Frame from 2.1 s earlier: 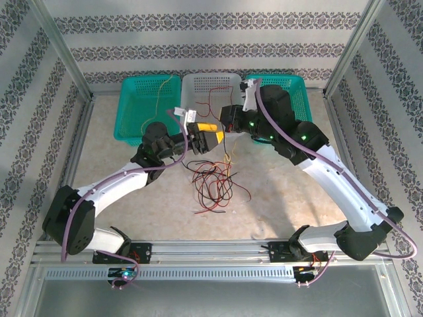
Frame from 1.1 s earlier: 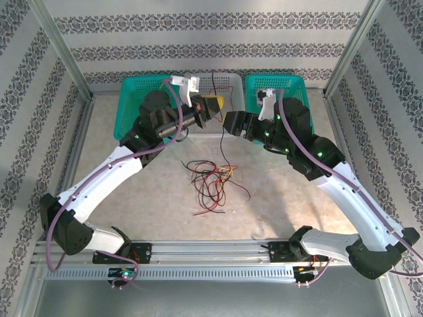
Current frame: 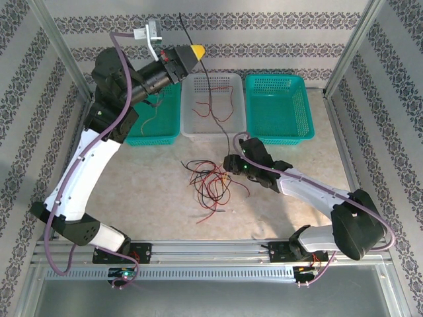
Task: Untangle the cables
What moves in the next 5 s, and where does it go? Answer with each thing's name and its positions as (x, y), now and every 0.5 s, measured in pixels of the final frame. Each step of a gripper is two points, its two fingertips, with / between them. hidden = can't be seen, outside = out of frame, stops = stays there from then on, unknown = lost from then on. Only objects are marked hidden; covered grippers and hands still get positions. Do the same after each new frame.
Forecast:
black cable: (210, 98) (211, 97) (211, 96) (212, 98) (243, 92) (269, 88) (274, 93) (276, 111) stops
robot's left gripper: (201, 49)/(201, 49) (192, 43)/(192, 43) (200, 53)/(200, 53) (198, 54)/(198, 54) (183, 91)/(192, 83) (163, 137)/(179, 132) (163, 150)/(177, 145) (161, 153)/(175, 148) (154, 158)/(170, 153) (154, 163)/(169, 157) (153, 168)/(168, 162)
robot's right gripper: (225, 162)/(233, 163) (232, 144)/(247, 143) (210, 117)/(225, 112) (213, 117)/(214, 117) (243, 103)/(244, 103) (280, 81)/(280, 81) (290, 90)/(290, 90) (280, 93)/(299, 100) (236, 100)/(265, 101) (214, 161)/(236, 160) (205, 166)/(223, 166)

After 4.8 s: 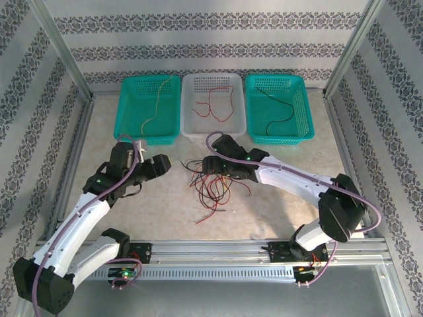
yellow cable: (221, 170) (221, 170) (221, 170) (220, 172) (218, 174) (213, 165) (212, 159) (212, 155) (210, 151) (209, 149) (206, 154)
red cable: (215, 176) (215, 176) (215, 176) (214, 177) (213, 178) (213, 180) (216, 180) (216, 180) (216, 181) (216, 188) (217, 191)
black cable: (211, 190) (211, 190) (211, 190) (209, 190) (207, 190) (204, 191) stops
red cable: (213, 192) (213, 192) (213, 192) (210, 192) (208, 192) (206, 189) (207, 186) (207, 185) (207, 184) stops
robot's left gripper: (153, 168)/(168, 162) (154, 169)/(168, 163) (155, 170)/(169, 164) (158, 170)/(170, 164) (161, 167)/(172, 161) (181, 144)/(189, 141) (200, 155)/(209, 159) (213, 161)/(220, 164) (207, 154)/(207, 154) (206, 149)/(206, 149) (196, 146)/(196, 146)
robot's right gripper: (208, 165)/(227, 166) (201, 167)/(214, 166) (205, 169)/(218, 169) (215, 164)/(223, 164) (216, 162)/(216, 162) (214, 148)/(215, 148) (218, 140)/(219, 140) (217, 143)/(217, 143) (219, 143)/(230, 145) (222, 147)/(231, 150) (242, 155)/(242, 155)

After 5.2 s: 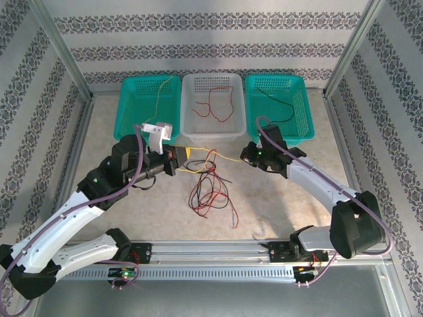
yellow cable: (204, 158) (202, 156) (198, 151) (194, 141) (180, 129) (154, 104) (146, 106) (146, 114) stops
red cable: (210, 183) (208, 183) (208, 184) (208, 188) (210, 191) (214, 190) stops
robot's left gripper: (188, 148)/(188, 148) (178, 141)/(178, 141) (185, 138)/(185, 138) (179, 126)/(179, 126) (160, 113)/(160, 113) (131, 86)/(131, 86) (126, 87)/(140, 75) (133, 114)/(145, 104) (152, 160)/(165, 158) (157, 169)/(170, 168) (158, 172)/(170, 170)
robot's right gripper: (243, 156)/(244, 156) (242, 148)/(253, 153) (206, 143)/(221, 144) (207, 162)/(217, 163) (230, 169)/(240, 173) (229, 157)/(244, 161) (233, 161)/(248, 164) (227, 163)/(243, 166) (220, 156)/(236, 158) (208, 162)/(222, 163) (202, 165)/(204, 165)

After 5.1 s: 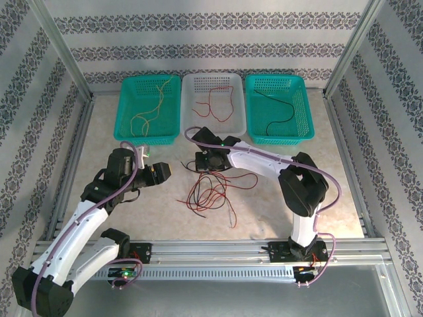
red cable: (216, 192) (209, 176) (204, 166) (202, 162) (198, 152) (193, 133) (185, 113) (175, 118) (173, 116) (174, 110) (182, 95)
black cable: (201, 193) (198, 191) (197, 190) (197, 190) (197, 189) (196, 189) (194, 189) stops
robot's left gripper: (157, 172)/(170, 169) (160, 152)/(175, 154) (179, 149)/(191, 155) (194, 149)/(195, 150) (192, 129)/(192, 129) (187, 109)/(187, 109) (178, 91)/(178, 91) (166, 97)/(166, 97) (170, 114)/(170, 114) (168, 98)/(168, 98) (177, 77)/(177, 77)
robot's right gripper: (203, 166)/(203, 166) (198, 137)/(199, 137) (194, 123)/(195, 123) (191, 118)/(191, 118) (204, 124)/(219, 126) (202, 155)/(212, 159) (205, 178)/(208, 180) (219, 155)/(228, 161) (224, 137)/(240, 138) (231, 139)/(248, 140) (240, 139)/(258, 140)

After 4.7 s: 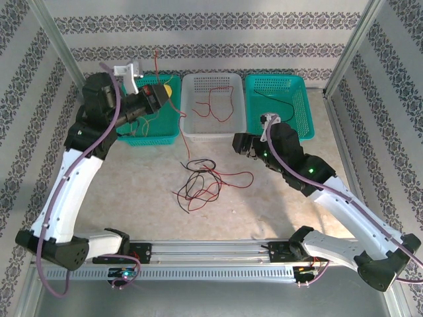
red cable: (174, 108) (187, 86) (201, 79) (206, 88) (211, 97) (216, 106) stops
black cable: (193, 189) (193, 189) (193, 189) (193, 189) (193, 189) (193, 189) (190, 176) (188, 164) (191, 147) (196, 129) (199, 119)
robot's left gripper: (169, 89)/(169, 89) (182, 67)/(182, 67) (196, 61)/(196, 61) (201, 82)/(211, 77) (182, 98)/(196, 95) (162, 164)/(172, 163) (164, 166)/(174, 163) (172, 156)/(181, 153) (176, 155)/(182, 152) (167, 152)/(173, 150) (164, 152)/(173, 150)
robot's right gripper: (237, 136)/(254, 138) (242, 142)/(260, 144) (245, 143)/(262, 145) (244, 147)/(261, 149) (225, 153)/(241, 154) (210, 175)/(223, 175) (201, 182)/(203, 182) (190, 147)/(191, 147) (200, 132)/(200, 132) (206, 112)/(207, 112) (213, 102)/(214, 102)

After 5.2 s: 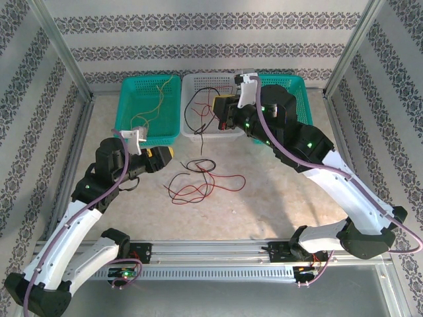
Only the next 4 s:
black cable: (202, 114) (221, 102) (267, 89) (274, 94) (271, 105) stops
robot's left gripper: (162, 151)/(172, 150) (164, 154)/(174, 153) (166, 161)/(176, 158) (167, 161)/(176, 158) (167, 162)/(177, 158) (166, 164)/(176, 160) (165, 176)/(173, 171) (163, 183)/(171, 178) (162, 182)/(170, 177)
robot's right gripper: (214, 99)/(215, 99) (236, 86)/(236, 86) (289, 70)/(290, 70) (289, 60)/(300, 66) (247, 108)/(260, 111) (212, 163)/(223, 164) (203, 172)/(214, 172) (200, 167)/(210, 167) (200, 171)/(209, 168)

